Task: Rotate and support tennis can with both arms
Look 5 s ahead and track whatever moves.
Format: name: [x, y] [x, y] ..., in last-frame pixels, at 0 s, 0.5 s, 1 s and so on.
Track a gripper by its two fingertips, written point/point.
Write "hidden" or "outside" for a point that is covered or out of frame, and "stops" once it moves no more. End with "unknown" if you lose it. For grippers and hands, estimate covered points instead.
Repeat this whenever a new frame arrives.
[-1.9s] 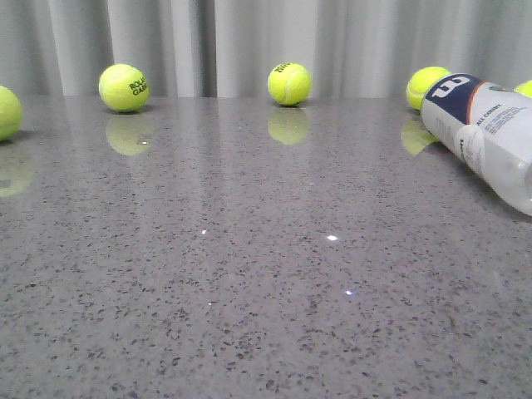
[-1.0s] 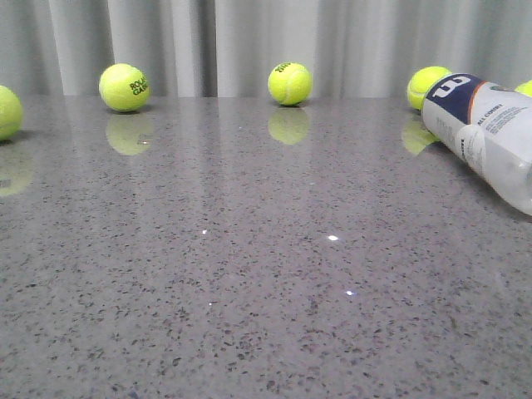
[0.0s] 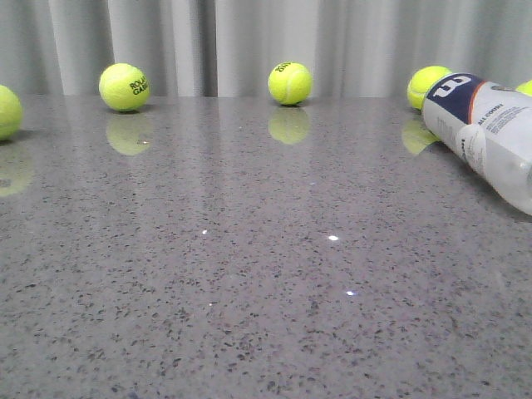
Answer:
white and blue tennis can: [489, 136] [489, 136] [489, 136] [490, 132] [429, 59] [375, 85] [327, 140] stops
robot's right gripper: outside outside [485, 85]/outside [482, 110]/outside [419, 31]/[449, 17] [341, 105]/[345, 77] [319, 142]/[313, 110] [319, 144]/[312, 105] [321, 120]/[314, 80] [334, 19]/outside outside

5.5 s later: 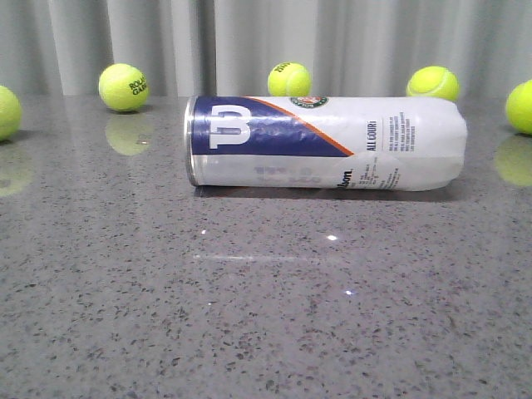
white and blue tennis can: [326, 142] [326, 142] [326, 142] [326, 142] [326, 142] [326, 142] [326, 142] [326, 142] [330, 133] [307, 116] [172, 77]
robot's left gripper: outside outside outside outside outside outside [44, 73]/[85, 8] [158, 120]/[194, 54] [213, 126]/[240, 81] [228, 79]/[230, 75] outside

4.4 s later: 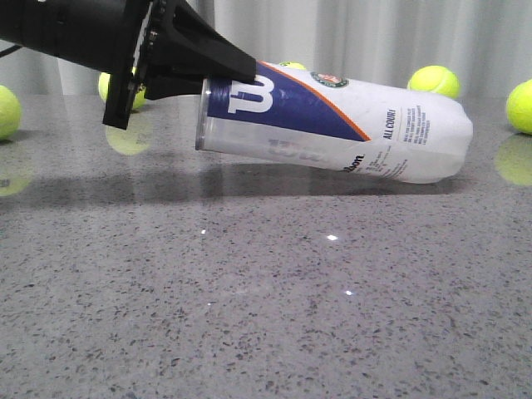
white and blue tennis can: [334, 124] [199, 85] [74, 67] [25, 110] [25, 110] [25, 95] [29, 88] stops
robot's left gripper: [230, 92]/[233, 87] outside outside outside outside outside outside outside outside outside outside

